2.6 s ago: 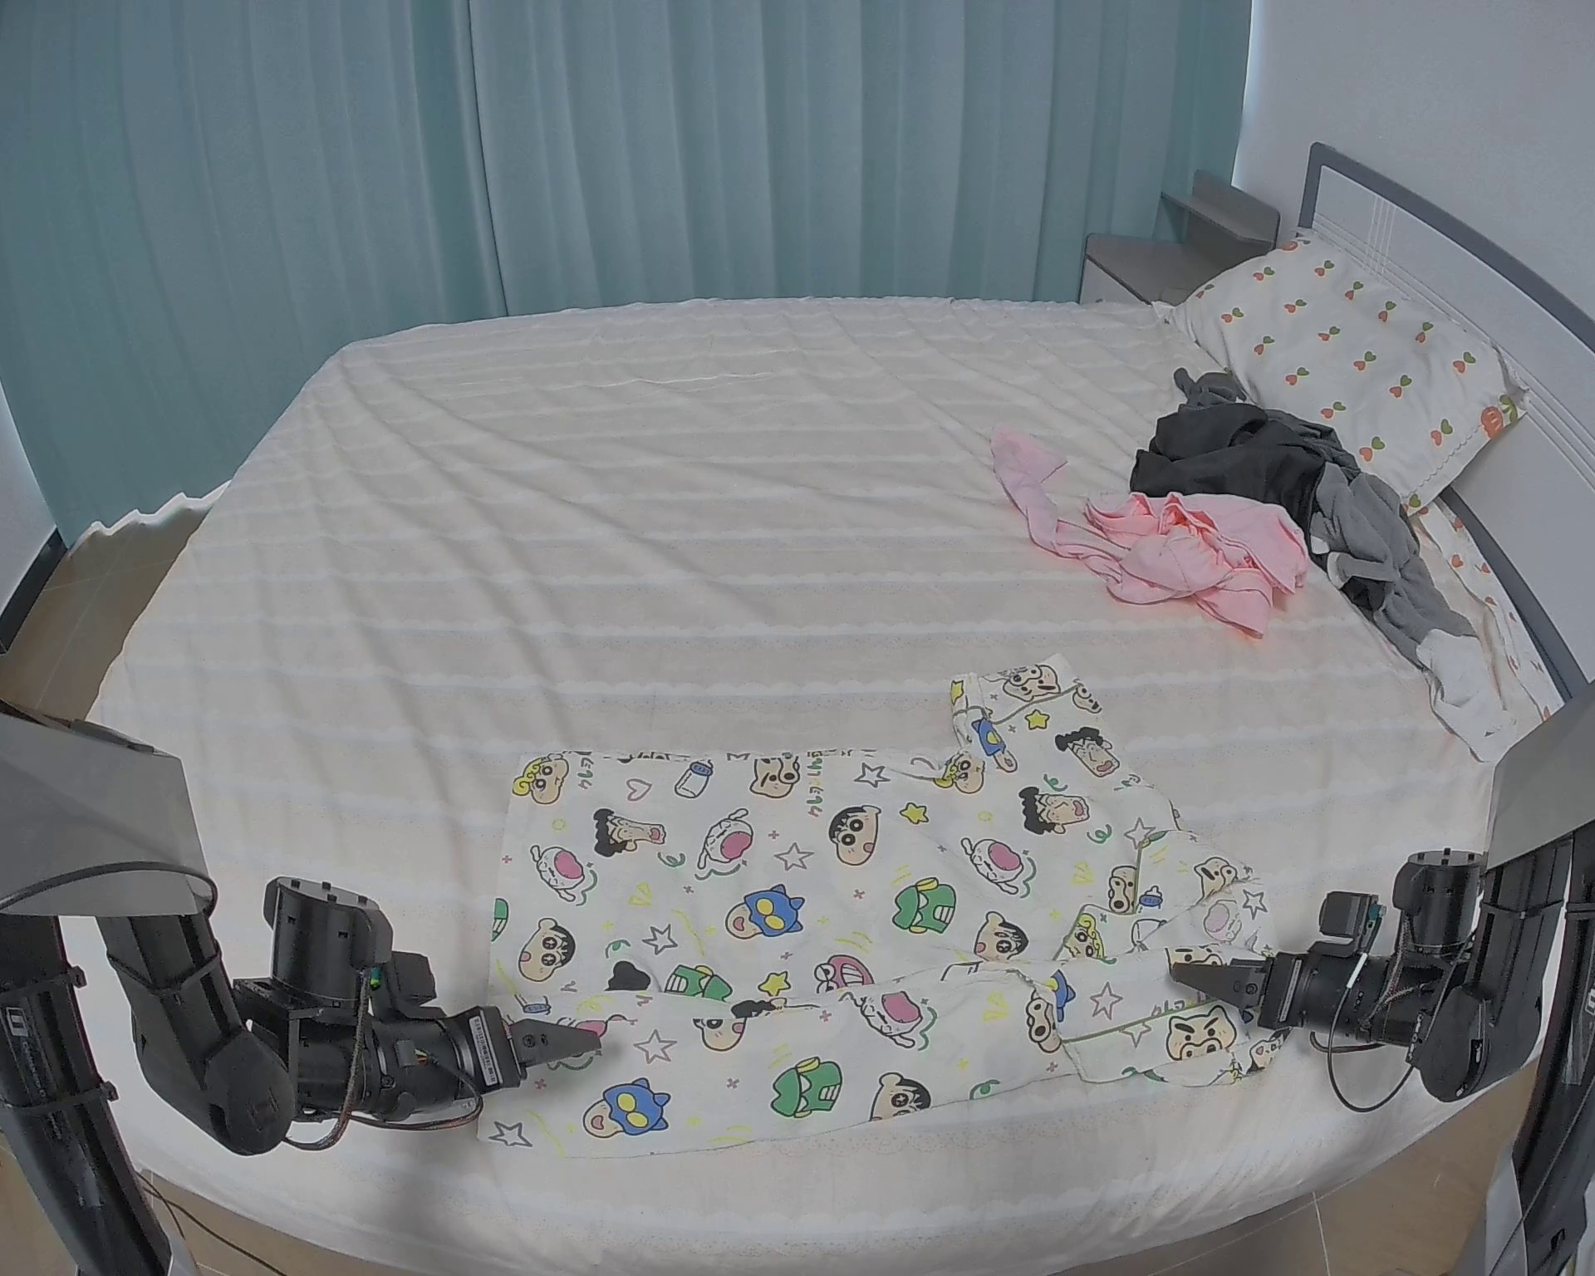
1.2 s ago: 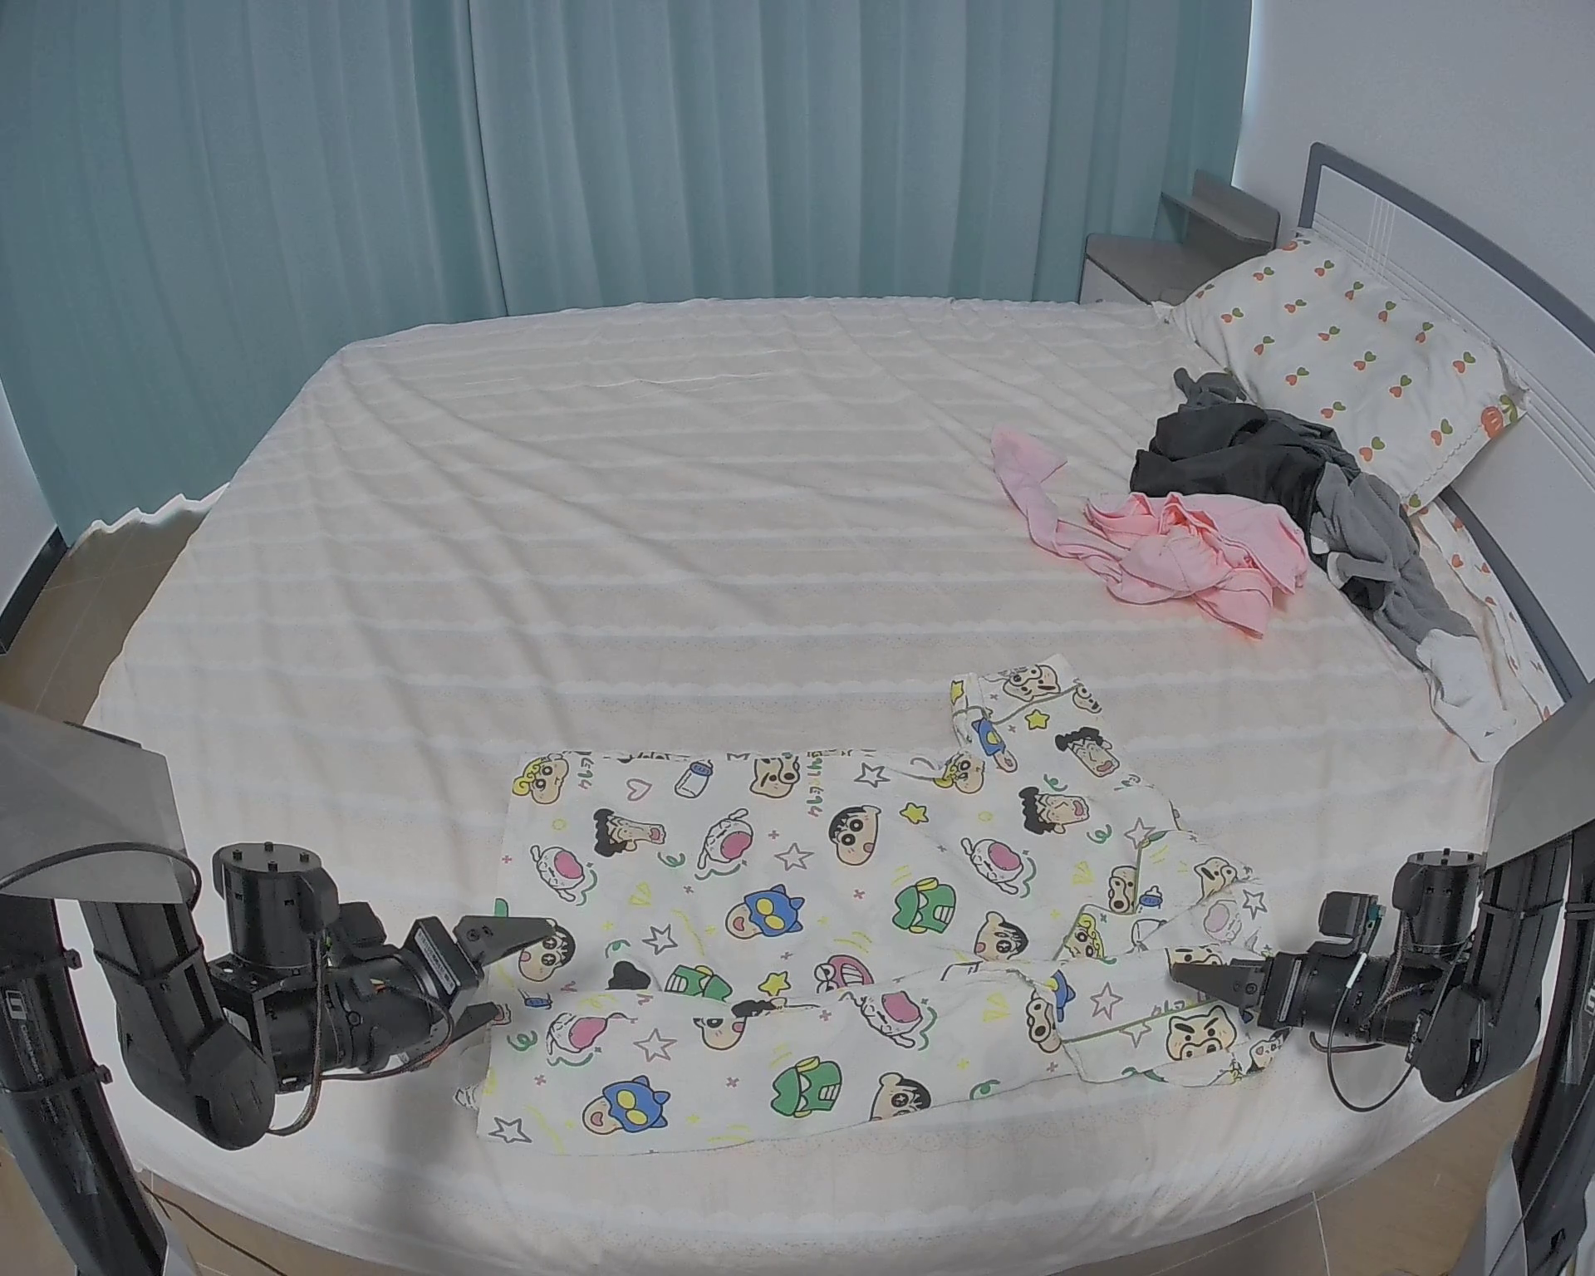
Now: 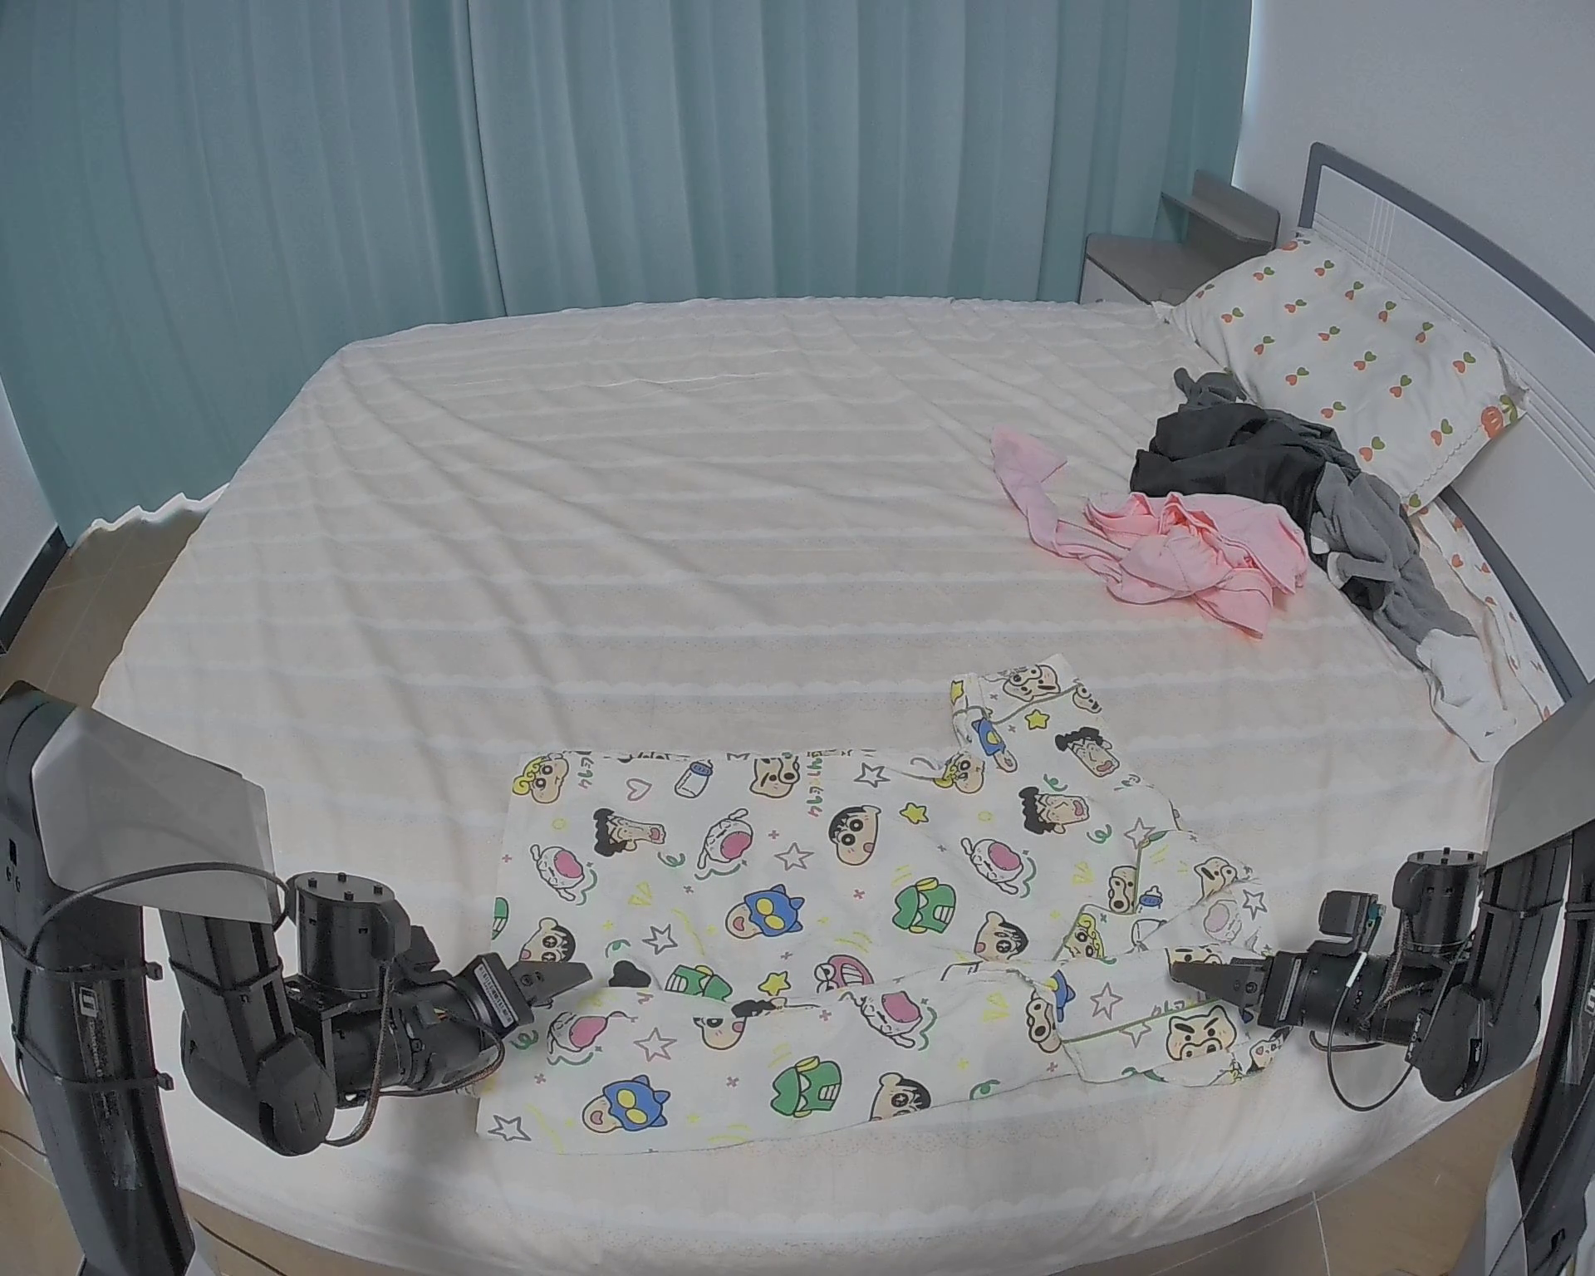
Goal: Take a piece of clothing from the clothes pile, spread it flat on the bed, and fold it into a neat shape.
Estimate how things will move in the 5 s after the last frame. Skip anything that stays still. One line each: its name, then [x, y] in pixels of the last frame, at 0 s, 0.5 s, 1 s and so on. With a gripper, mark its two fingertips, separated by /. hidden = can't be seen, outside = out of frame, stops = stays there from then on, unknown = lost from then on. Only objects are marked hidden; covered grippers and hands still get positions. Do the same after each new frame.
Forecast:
robot's left gripper: [523, 1021]/[585, 972] [539, 990]/[543, 987] [523, 1030]/[526, 1027] [519, 1003]/[523, 1001] [496, 1035]/[573, 988] [533, 1033]/[549, 1025] [516, 1046]/[520, 1044] [515, 1066]/[519, 1064] [504, 1100]/[508, 1098] [509, 1037]/[513, 1035] [513, 1005]/[516, 1002]

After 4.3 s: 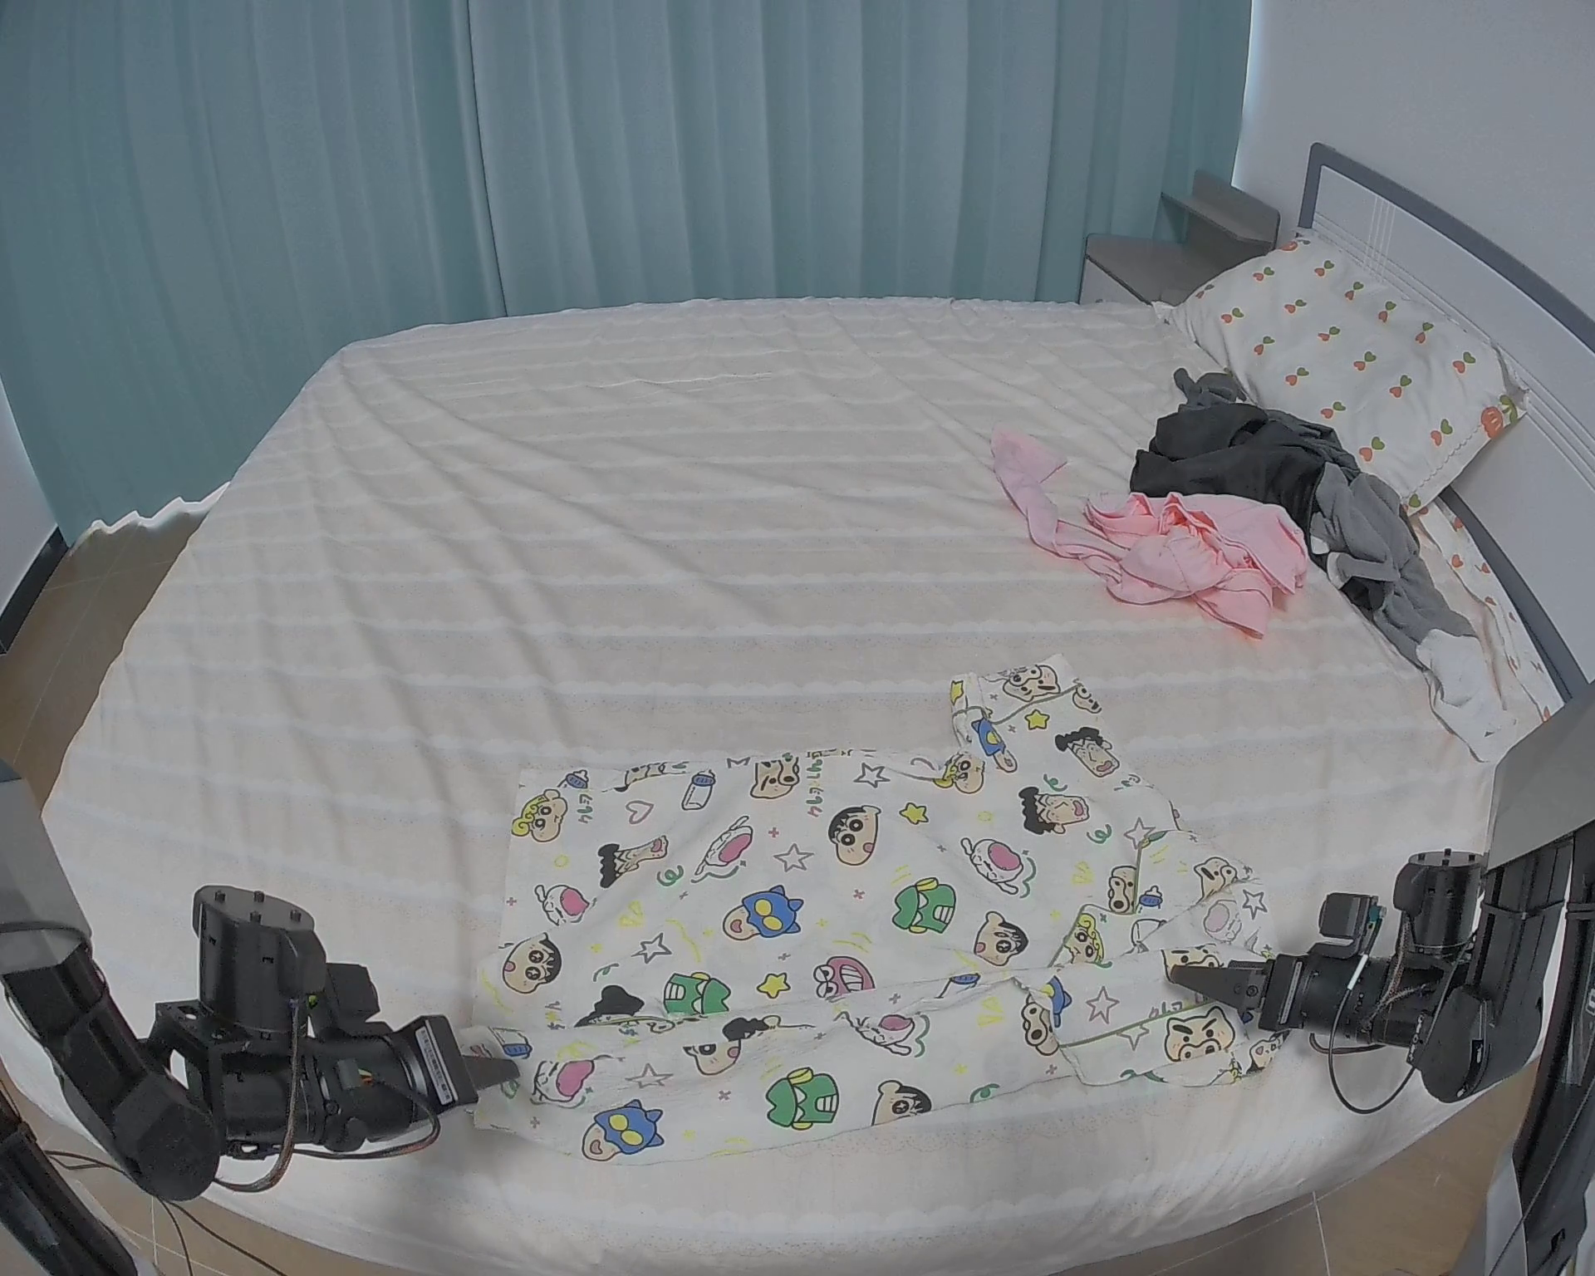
white cartoon-print shirt: [872, 932] [874, 928] [875, 937] [876, 950] [877, 962] [878, 976] [880, 989] stops
robot's left gripper: [509, 1071]/[513, 1069] [517, 1012]/[521, 1009] [504, 1004]/[513, 996] [465, 1025]/[540, 961] [455, 988]/[529, 922] [466, 913]/[557, 876] [477, 854]/[571, 832] [509, 862]/[599, 829] [557, 837]/[561, 835] [531, 806]/[535, 804] [524, 809]/[528, 807]
robot's right gripper: [1176, 973]/[1232, 970] [1177, 970]/[1232, 968] [1178, 965]/[1233, 963] [1184, 956]/[1239, 953] [1198, 929]/[1251, 930] [1197, 928]/[1251, 929] [1197, 929]/[1250, 929] [1195, 930]/[1248, 931] [1186, 880]/[1238, 890] [1134, 754]/[1196, 778] [1061, 744]/[1130, 768]

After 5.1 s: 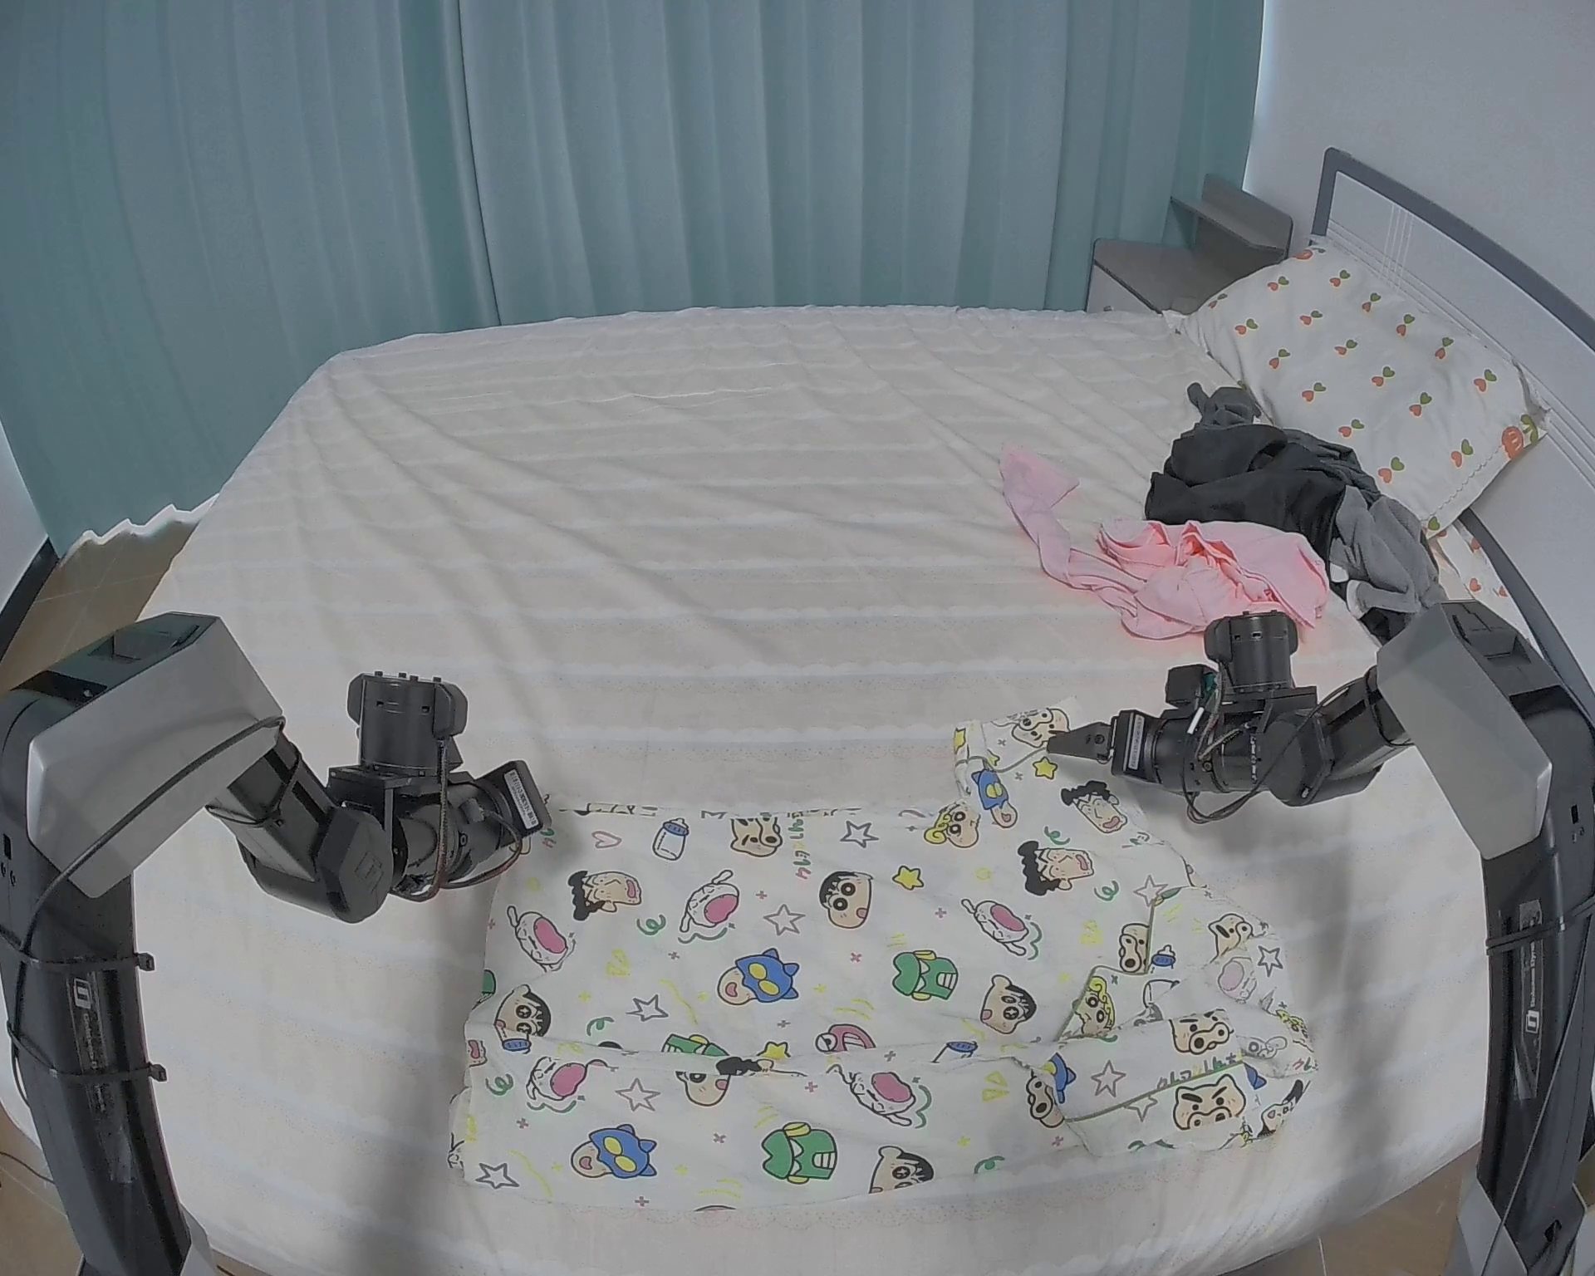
white cartoon-print shirt: [875, 992] [875, 992] [875, 986] [875, 985] [875, 987] [875, 987] [873, 980] [872, 978] [872, 992] [876, 1018] [885, 1046]
robot's left gripper: [524, 810]/[528, 808] [524, 820]/[528, 817] [519, 808]/[524, 806] [516, 796]/[520, 794] [522, 799]/[527, 798] [525, 809]/[529, 807] [524, 779]/[528, 777] [520, 772]/[525, 770] [514, 807]/[518, 806] [506, 853]/[511, 851] [503, 956]/[508, 954]
robot's right gripper: [1050, 748]/[1119, 770] [1063, 770]/[1073, 773] [1086, 738]/[1089, 739] [1077, 750]/[1081, 751] [1032, 756]/[1096, 778] [1052, 789]/[1055, 790] [1065, 765]/[1068, 766] [1070, 758]/[1072, 759] [1088, 777]/[1090, 778] [1108, 863]/[1110, 863] [1124, 952]/[1127, 951]

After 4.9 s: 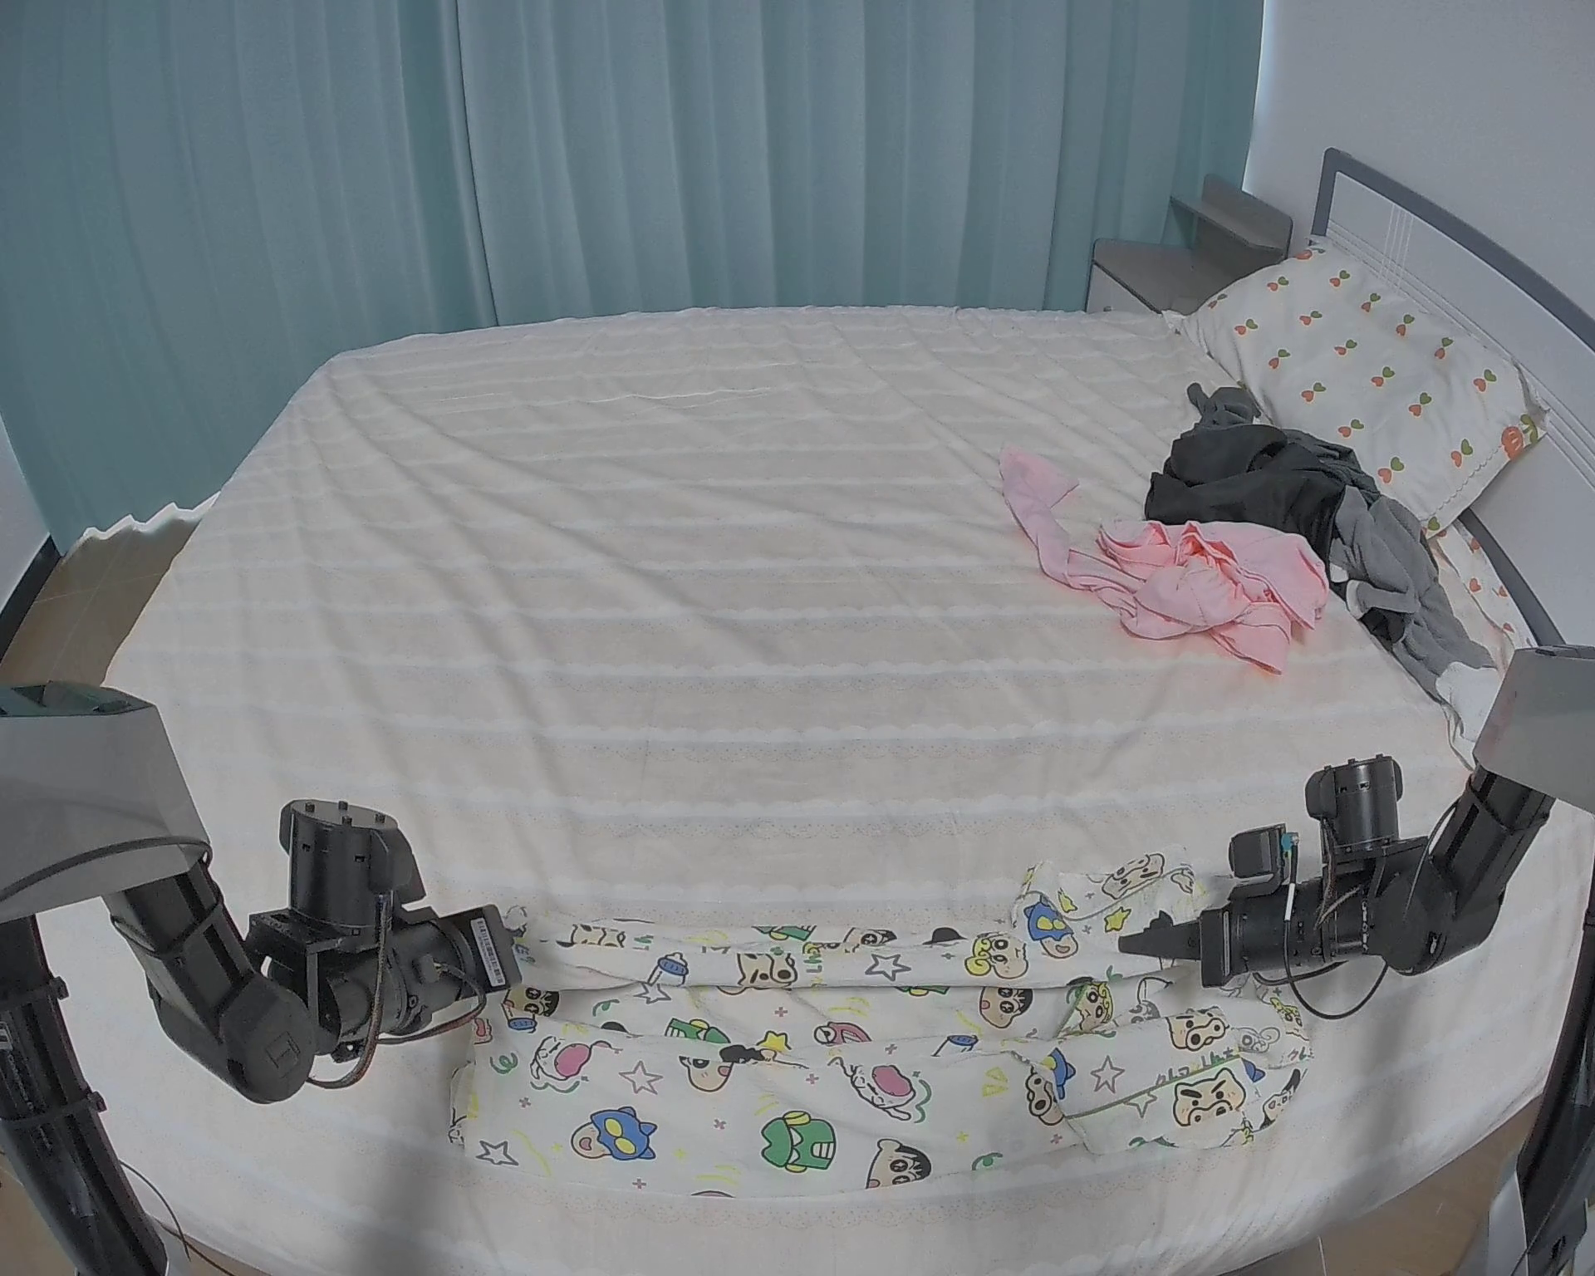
robot's left gripper: [502, 937]/[506, 936] [515, 1013]/[520, 1012] [466, 1046]/[567, 1027] [434, 1032]/[509, 969] [422, 1021]/[448, 919] [409, 1032]/[428, 925] [409, 1036]/[428, 930] [408, 1036]/[428, 931] [407, 1038]/[430, 935] [407, 1012]/[456, 921] [461, 1055]/[529, 980]
robot's right gripper: [1122, 943]/[1125, 942] [1137, 984]/[1140, 983] [1139, 1006]/[1192, 992] [1213, 959]/[1266, 957] [1145, 871]/[1195, 888] [1118, 942]/[1171, 965] [1138, 941]/[1189, 965] [1060, 883]/[1120, 901] [953, 943]/[1026, 952] [1074, 914]/[1137, 937] [1193, 910]/[1238, 929]

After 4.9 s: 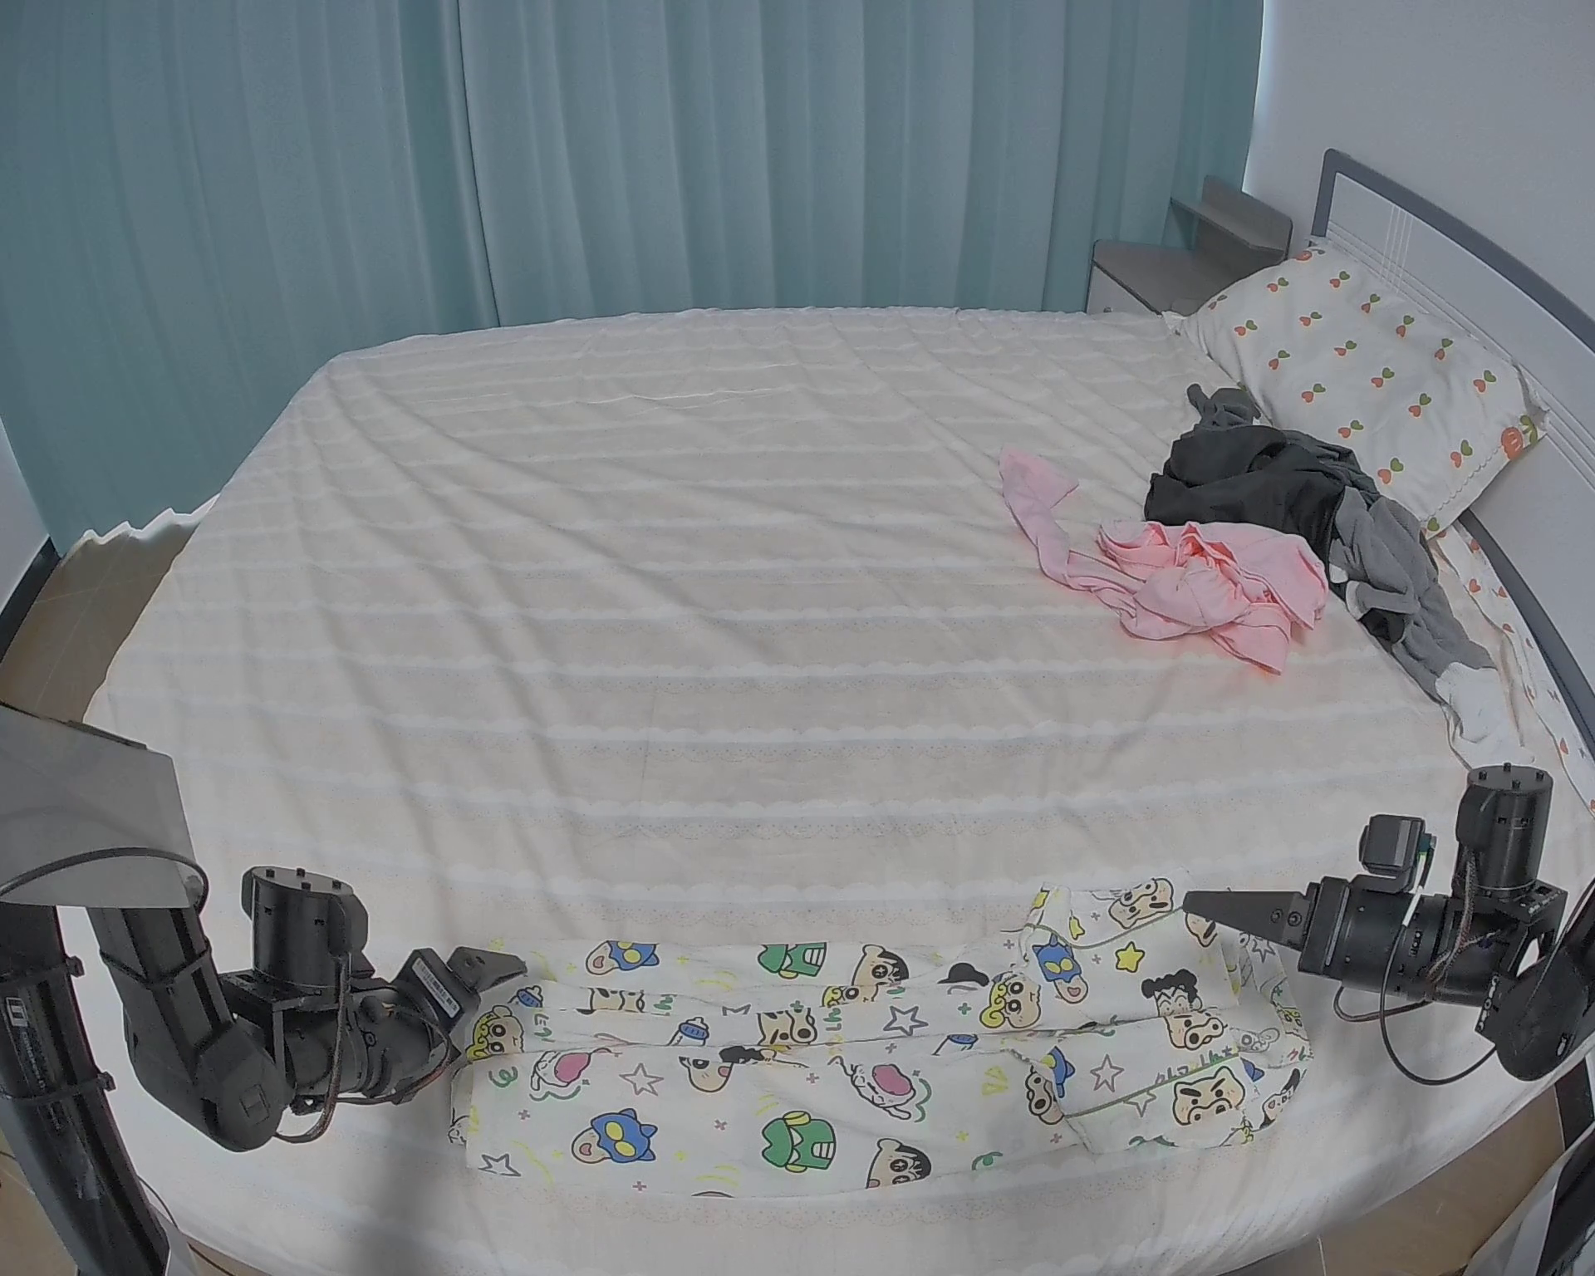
white cartoon-print shirt: [887, 1052] [887, 1052] [887, 1052] [887, 1052] [887, 1052] [885, 1052] [882, 1057] [831, 1057] [741, 1051] [639, 1039] [628, 1034]
robot's left gripper: [458, 1049]/[519, 968] [463, 1063]/[550, 1014] [466, 1044]/[565, 1019] [485, 1020]/[586, 1012] [495, 1019]/[597, 1020] [544, 1037]/[551, 1038] [526, 1048]/[533, 1048] [462, 1034]/[468, 1034] [355, 1001]/[359, 998] [242, 962]/[244, 957] [232, 925]/[234, 920]
robot's right gripper: [1188, 900]/[1234, 920] [1192, 940]/[1236, 958] [1195, 948]/[1235, 964] [1198, 946]/[1237, 962] [1198, 953]/[1235, 968] [1197, 956]/[1234, 970] [1195, 958]/[1233, 973] [1195, 959]/[1233, 975] [1198, 957]/[1236, 974] [1203, 953]/[1239, 970] [1210, 946]/[1244, 966]

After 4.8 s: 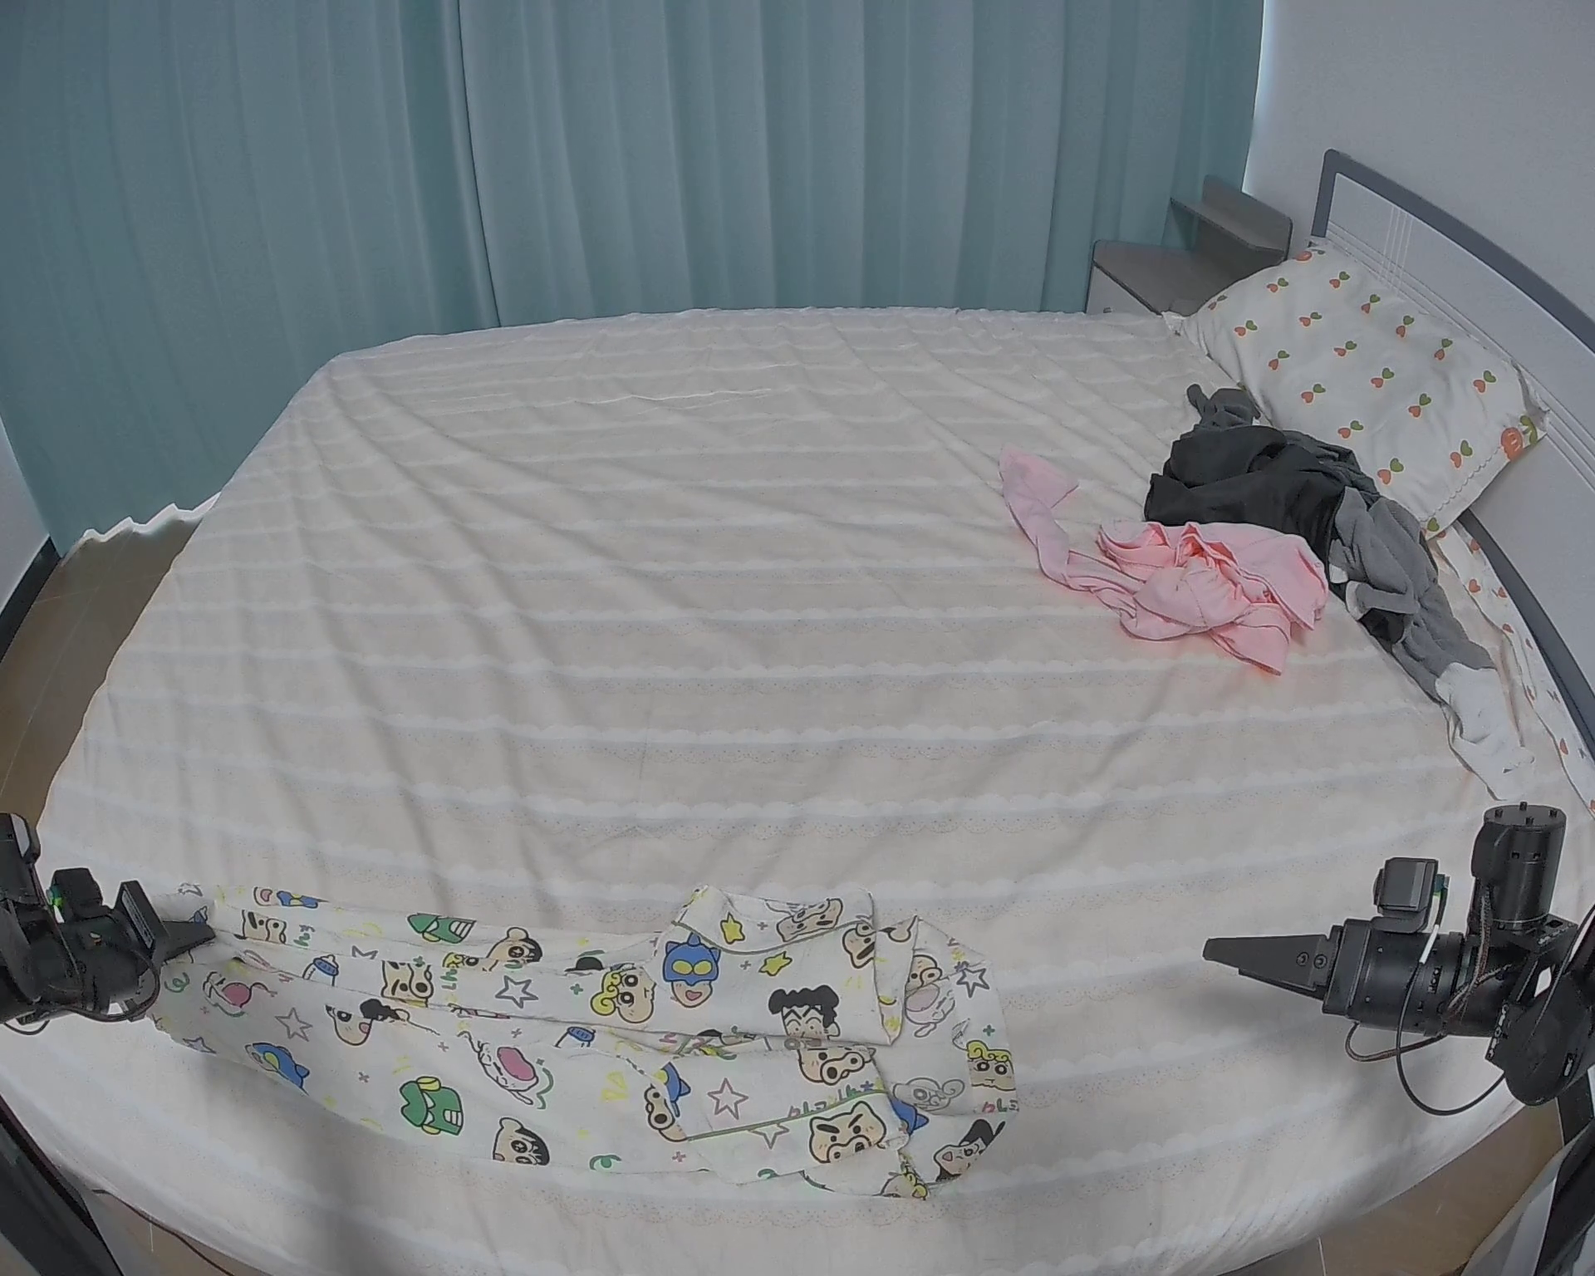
white cartoon-print shirt: [603, 1034] [667, 1033] [730, 1032] [761, 1038] [765, 1039] [764, 1041] [763, 1034] [761, 998] [763, 975] [839, 981] [876, 989]
robot's left gripper: [208, 937]/[210, 932] [338, 914]/[343, 910] [599, 925]/[607, 922] [795, 947]/[804, 944] [742, 976]/[876, 925] [678, 904]/[808, 830] [486, 984]/[566, 891] [453, 1014]/[505, 906] [438, 994]/[466, 871] stops
robot's right gripper: [1208, 948]/[1243, 967] [1211, 944]/[1244, 964] [1212, 940]/[1246, 961] [1210, 942]/[1244, 963] [1208, 947]/[1243, 968] [1205, 954]/[1240, 973] [1161, 982]/[1202, 990] [1030, 979]/[1098, 968] [954, 995]/[1037, 979] [955, 1016]/[1041, 1000] [920, 1039]/[1013, 1027]

